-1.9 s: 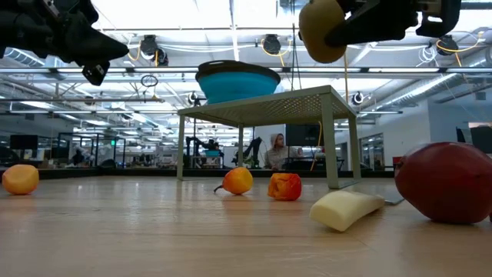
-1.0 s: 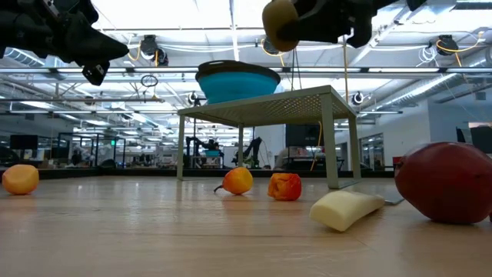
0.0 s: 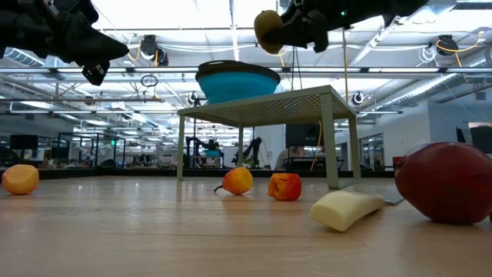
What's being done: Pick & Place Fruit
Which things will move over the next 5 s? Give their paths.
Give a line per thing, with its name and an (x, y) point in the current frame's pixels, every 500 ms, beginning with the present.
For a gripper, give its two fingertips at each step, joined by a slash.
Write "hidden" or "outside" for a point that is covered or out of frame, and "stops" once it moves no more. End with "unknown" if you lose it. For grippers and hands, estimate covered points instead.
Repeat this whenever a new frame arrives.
yellow oval fruit: (269, 32) (269, 17) (270, 15) hidden hidden hidden hidden (274, 0) (256, 5) (244, 29) (239, 53)
robot's left gripper: (129, 52)/(128, 50) (129, 52)/(128, 50) (129, 52)/(128, 50) (129, 52)/(128, 50) (129, 52)/(128, 50) (129, 52)/(128, 50) (129, 52)/(128, 50) (130, 48)/(129, 46) (129, 37)/(128, 35) (124, 28)/(122, 26) (117, 19)/(115, 17)
robot's right gripper: (261, 44)/(261, 37) (259, 28)/(264, 23) (259, 21)/(265, 22) outside/(268, 8) outside outside outside outside/(267, 2) outside/(249, 13) (233, 31)/(237, 43) (231, 56)/(237, 66)

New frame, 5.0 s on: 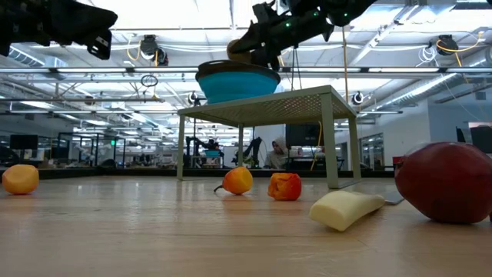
yellow oval fruit: (239, 53) (240, 58) (241, 62) (241, 62) (241, 62) (242, 64) (243, 66) (243, 68) hidden hidden hidden
robot's left gripper: (117, 19)/(115, 17) (106, 20)/(104, 18) (104, 22)/(102, 20) (108, 27)/(106, 26) (112, 42)/(110, 40) stops
robot's right gripper: (231, 56)/(237, 66) (234, 63)/(240, 73) (235, 65)/(241, 75) (235, 65)/(241, 76) (235, 65)/(241, 76) (236, 69)/(242, 79) (236, 69)/(243, 81) (237, 70)/(244, 82) (236, 68)/(245, 83) (240, 46)/(248, 61) (254, 14)/(256, 28)

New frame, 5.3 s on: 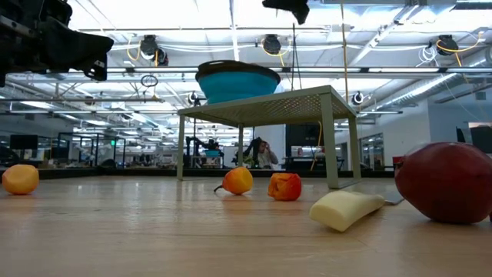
robot's right gripper: outside/(264, 10) outside outside outside outside outside outside outside (471, 22)/(457, 37) (487, 3)/(443, 53) outside/(436, 67)

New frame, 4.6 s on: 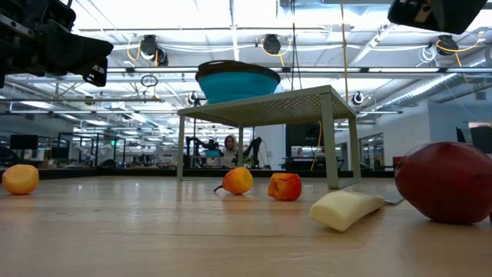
robot's right gripper: outside/(440, 56) outside/(436, 67) outside/(424, 72) outside/(411, 77) (434, 34)/(393, 102) (430, 92)/(390, 144) (432, 104)/(389, 154) (476, 215)/(418, 224) (455, 216)/(422, 230) (419, 204)/(418, 229) (425, 214)/(423, 230)

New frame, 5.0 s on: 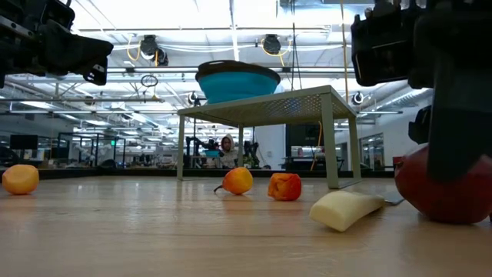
dark red mango: (447, 183) (445, 181) (426, 107) (407, 33) hidden hidden hidden hidden hidden hidden hidden
robot's right gripper: (425, 214)/(423, 230) (424, 220)/(424, 229) (423, 151)/(428, 180) (382, 27)/(392, 78) (354, 2)/(367, 56) outside/(332, 29) outside outside outside outside outside

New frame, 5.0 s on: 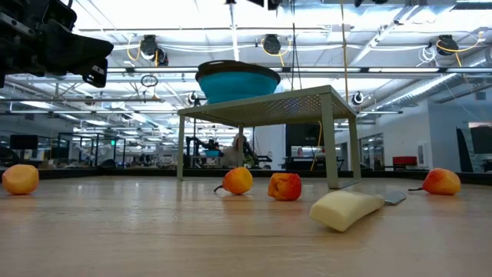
dark red mango: hidden (239, 4) (250, 18) (257, 32) (263, 43) (266, 47) (264, 54) (262, 59) (260, 64) (259, 66) hidden
robot's right gripper: outside (225, 7)/(231, 17) (236, 23)/(244, 32) (245, 41)/(252, 50) (251, 49)/(258, 57) (254, 53)/(262, 60) (253, 56)/(261, 64) (247, 64)/(255, 71) (247, 64)/(255, 71) (241, 71)/(249, 78) (242, 72)/(250, 80)

